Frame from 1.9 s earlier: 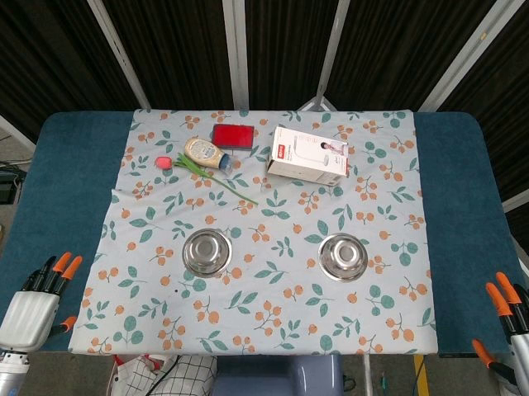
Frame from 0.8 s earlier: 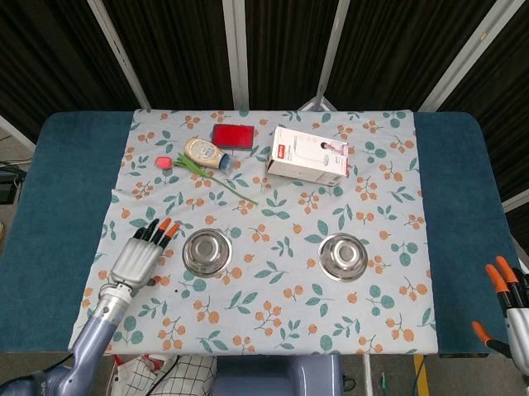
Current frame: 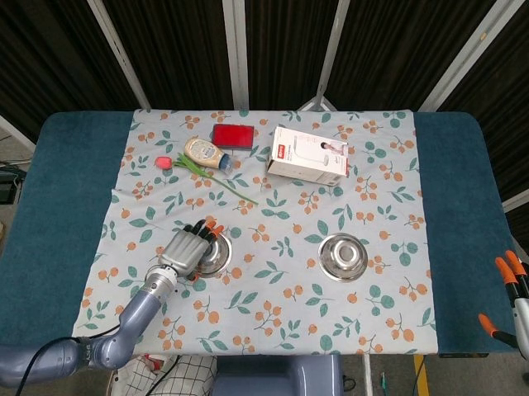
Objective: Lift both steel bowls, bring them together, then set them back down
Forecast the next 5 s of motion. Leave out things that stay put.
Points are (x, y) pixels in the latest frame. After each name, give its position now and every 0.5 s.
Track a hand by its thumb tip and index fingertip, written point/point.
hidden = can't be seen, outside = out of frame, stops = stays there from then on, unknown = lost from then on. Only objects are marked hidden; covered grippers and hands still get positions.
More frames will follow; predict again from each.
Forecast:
steel bowl: (207, 252) (209, 252) (214, 249) (203, 234) (195, 223) (193, 216) (193, 215) (189, 213) (190, 214) (193, 216) (194, 218)
steel bowl: (342, 257) (342, 257) (342, 257) (342, 257) (342, 257) (342, 257) (342, 257) (344, 259) (350, 263) stops
left robot hand: (195, 278)/(222, 227) (204, 274)/(227, 229) (210, 270)/(231, 229) (199, 258)/(220, 211) (192, 248)/(212, 197) (190, 241)/(209, 190) (192, 239)/(210, 189) (188, 238)/(206, 188) (188, 238)/(207, 189) (190, 241)/(209, 191) (192, 242)/(211, 193)
right robot hand: (480, 315)/(498, 259) (482, 316)/(500, 259) (485, 316)/(504, 258) (428, 293)/(431, 239) (382, 278)/(374, 227) (359, 278)/(346, 228) (343, 279)/(331, 232) (341, 280)/(328, 233) (347, 283)/(333, 235) (350, 287)/(338, 243) (348, 285)/(337, 244)

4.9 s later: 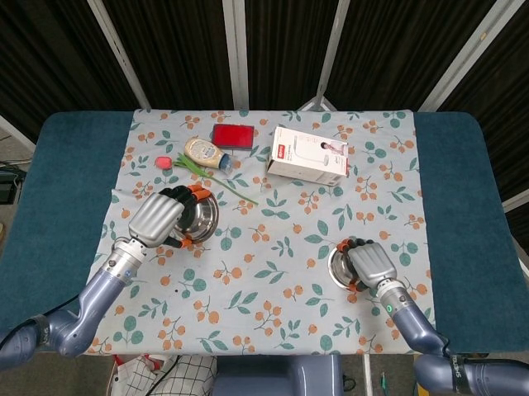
steel bowl: (193, 218) (198, 217) (215, 212) (237, 213) (254, 212) (271, 216) (285, 220) (291, 222) (282, 224) (285, 226) (291, 227)
steel bowl: (352, 266) (344, 255) (339, 231) (334, 210) (324, 211) (313, 219) (310, 221) (315, 223) (321, 218) (315, 222) (310, 226)
left robot hand: (191, 242)/(210, 193) (195, 242)/(215, 192) (213, 238)/(230, 185) (237, 240)/(252, 187) (255, 241)/(269, 187) (271, 243)/(286, 190) (284, 247)/(300, 195) (290, 248)/(307, 197) (279, 251)/(299, 200) (282, 252)/(302, 201) (288, 253)/(307, 203)
right robot hand: (349, 288)/(338, 247) (344, 276)/(332, 233) (335, 251)/(332, 206) (335, 223)/(335, 184) (327, 220)/(326, 184) (315, 228)/(311, 192) (309, 233)/(306, 196) (315, 233)/(311, 196) (325, 225)/(320, 191) (318, 229)/(313, 195) (311, 234)/(307, 199)

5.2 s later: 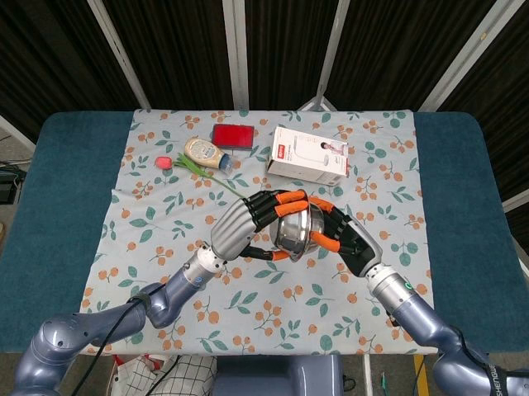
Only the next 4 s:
steel bowl: (292, 228) (280, 229) (246, 228) (210, 251) (193, 259) (188, 263) stops
steel bowl: (311, 226) (336, 207) (365, 209) (383, 240) (372, 259) (368, 265) (365, 273) (363, 279) (363, 278)
left robot hand: (289, 254)/(308, 204) (276, 257)/(300, 207) (242, 254)/(263, 205) (206, 274)/(228, 230) (188, 281)/(212, 237) (182, 285)/(207, 235) (183, 286)/(209, 235) (182, 285)/(206, 233) (176, 286)/(198, 232)
right robot hand: (312, 234)/(308, 198) (342, 216)/(340, 181) (360, 228)/(361, 181) (382, 262)/(373, 222) (374, 282)/(356, 243) (370, 289)/(350, 243) (363, 298)/(347, 250) (353, 302)/(344, 250) (350, 299)/(343, 244)

